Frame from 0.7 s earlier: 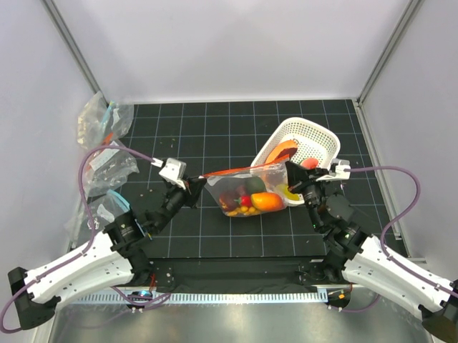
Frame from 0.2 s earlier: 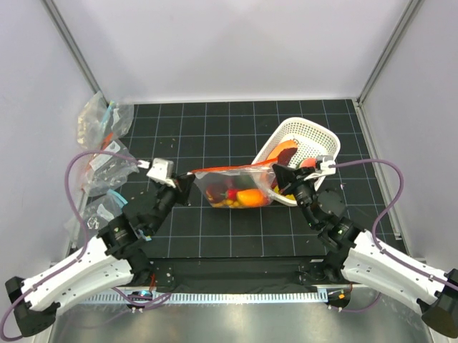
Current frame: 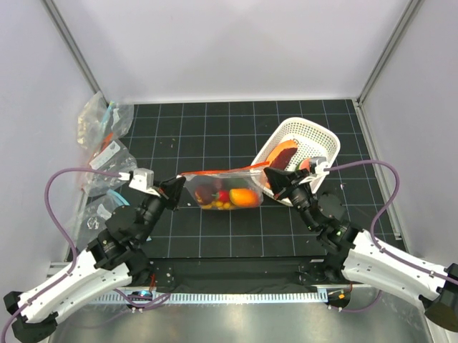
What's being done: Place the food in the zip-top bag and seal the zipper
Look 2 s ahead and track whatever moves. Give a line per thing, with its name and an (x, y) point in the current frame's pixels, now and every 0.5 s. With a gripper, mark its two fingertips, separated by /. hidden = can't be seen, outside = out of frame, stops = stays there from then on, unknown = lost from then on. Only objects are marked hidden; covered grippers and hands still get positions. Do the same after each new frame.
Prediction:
clear zip-top bag of toy food with orange zipper: (225, 188) (231, 186) stops
robot's left gripper: (183, 175)/(184, 175) (190, 172)/(191, 172) (177, 165)/(202, 167) (148, 172)/(167, 166) (145, 176)/(162, 172)
robot's right gripper: (267, 167)/(267, 167) (268, 165)/(268, 165) (273, 156)/(296, 161) (295, 147)/(318, 157) (305, 148)/(327, 163)

